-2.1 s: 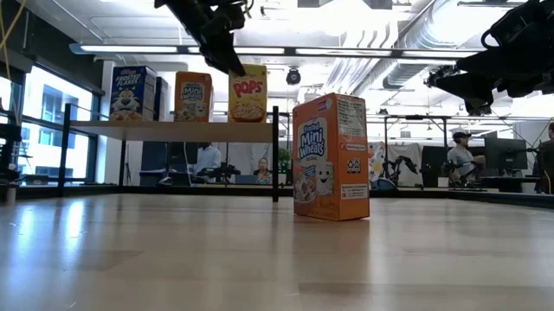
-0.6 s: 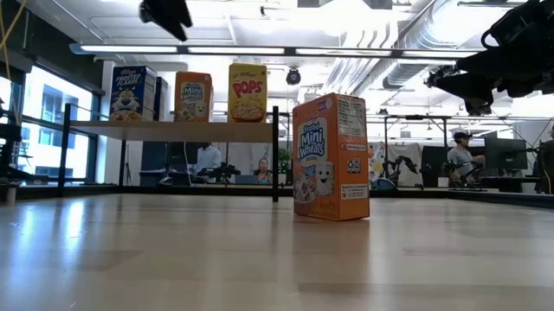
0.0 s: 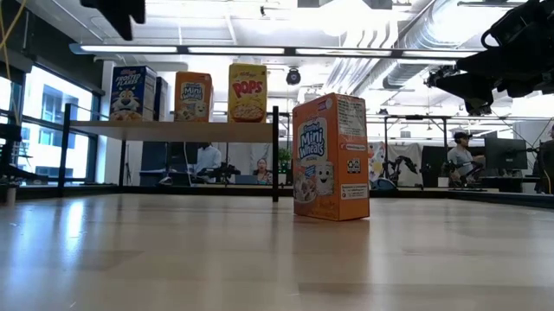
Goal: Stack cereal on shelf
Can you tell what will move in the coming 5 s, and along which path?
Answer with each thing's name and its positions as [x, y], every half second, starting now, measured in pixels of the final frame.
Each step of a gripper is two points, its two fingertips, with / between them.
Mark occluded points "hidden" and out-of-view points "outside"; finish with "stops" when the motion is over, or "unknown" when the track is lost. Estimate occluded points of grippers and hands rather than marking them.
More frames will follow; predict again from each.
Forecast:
blue Frosted Flakes box: hidden hidden hidden hidden hidden hidden hidden hidden [26, 36] [55, 42] [102, 51]
robot's left gripper: [129, 41]/[140, 26] [64, 29]/[80, 3] outside outside outside outside outside outside outside [59, 0]/outside [115, 24]/[110, 15]

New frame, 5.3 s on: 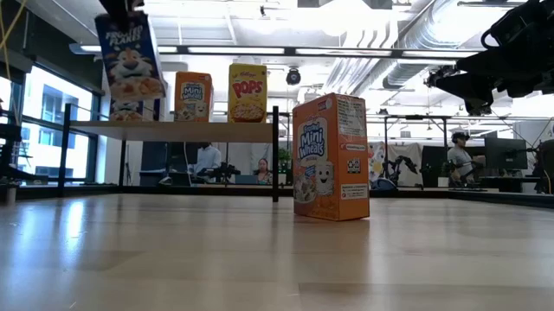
blue Frosted Flakes box: [131, 57] [127, 63] [123, 70] [117, 76] [110, 82] [113, 87] [118, 88] [121, 88] stops
robot's left gripper: [131, 39]/[127, 34] [129, 48]/[125, 46] [120, 53]/[116, 52] [112, 57]/[108, 56] [113, 65]/[106, 64] [118, 68]/[111, 68] [125, 67]/[118, 67] [125, 71]/[118, 70] stops

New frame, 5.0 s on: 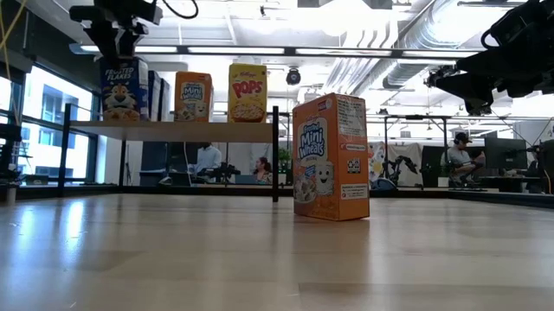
robot's left gripper: [128, 70]/[116, 70] [123, 62]/[113, 63] [118, 53]/[110, 54] [140, 43]/[134, 38] [155, 22]/[148, 7] [179, 3]/outside outside [199, 10]/outside [196, 37]/[202, 23] [202, 60]/[212, 52] [202, 57]/[210, 49]
robot's right gripper: [455, 68]/[435, 85] [455, 68]/[435, 85] [455, 68]/[435, 85] [455, 68]/[435, 85] [455, 68]/[435, 85] [455, 68]/[435, 85] [455, 68]/[435, 85] [455, 67]/[435, 85] [458, 64]/[433, 87] [467, 60]/[436, 86] [455, 46]/[431, 78]

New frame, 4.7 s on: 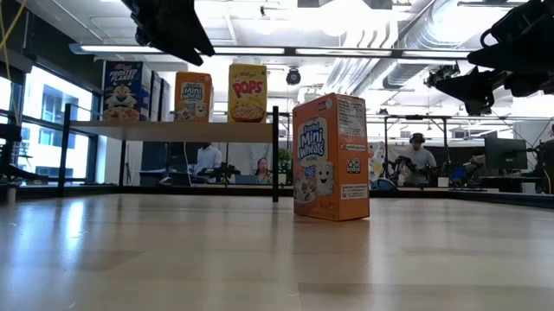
robot's left gripper: [203, 64]/[213, 55] [199, 47]/[206, 38] [185, 26]/[189, 13] [181, 20]/[184, 8] [179, 23]/[182, 11] [180, 21]/[182, 10] [187, 11]/outside [192, 2]/outside [192, 3]/outside [192, 2]/outside [193, 1]/outside
robot's right gripper: [466, 61]/[436, 86] [455, 13]/[430, 52] outside/[418, 16] [377, 5]/[384, 41] [334, 40]/[356, 68] [317, 80]/[346, 105] [318, 114]/[350, 132] [327, 124]/[353, 137] [331, 125]/[350, 135] [308, 85]/[325, 102] [310, 87]/[326, 102]

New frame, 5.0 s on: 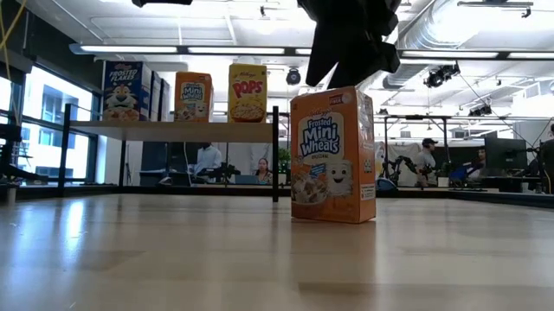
orange Mini Wheats box: [332, 155] [332, 155] [333, 155] [334, 155] [335, 154] [325, 142] [282, 94] [263, 76] [271, 101] [282, 134] [288, 151]
robot's left gripper: [193, 1]/outside [193, 1]/outside [193, 1]/outside [193, 1]/outside [193, 1]/outside outside outside [205, 2]/outside [212, 3]/outside [208, 11]/outside [207, 13]/outside
robot's right gripper: [310, 87]/[326, 102] [312, 94]/[328, 109] [311, 95]/[326, 109] [318, 109]/[334, 121] [325, 117]/[339, 126] [325, 114]/[335, 121] [284, 59]/[291, 70] [268, 43]/[272, 53] [269, 58]/[272, 67] [284, 109]/[286, 114] [284, 122]/[286, 126]

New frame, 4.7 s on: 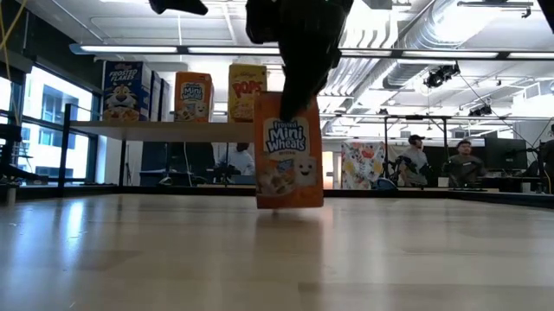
robot's left gripper: [207, 12]/outside [207, 13]/outside [207, 13]/outside [207, 13]/outside [215, 17]/outside [247, 45]/[244, 26] [262, 67]/[258, 47] [264, 68]/[260, 48] [266, 68]/[263, 47] [276, 78]/[275, 58] [278, 90]/[277, 69]
robot's right gripper: [284, 119]/[286, 123] [284, 122]/[285, 126] [285, 121]/[288, 127] [283, 82]/[285, 92] [311, 19]/[308, 31] outside outside outside [426, 6]/[415, 26] [450, 45]/[436, 65] [461, 74]/[441, 91]

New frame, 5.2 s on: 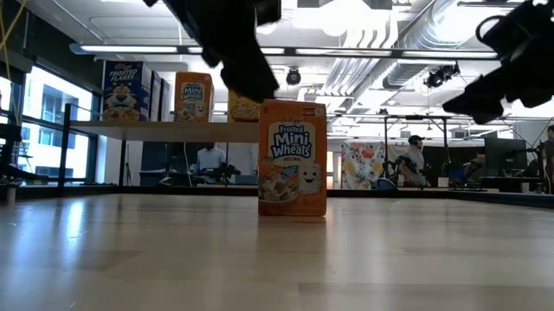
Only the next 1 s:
robot's left gripper: [277, 108]/[276, 91] [281, 127]/[283, 114] [283, 128]/[284, 121]
robot's right gripper: [463, 92]/[442, 107] [466, 113]/[446, 128] [465, 115]/[446, 129]

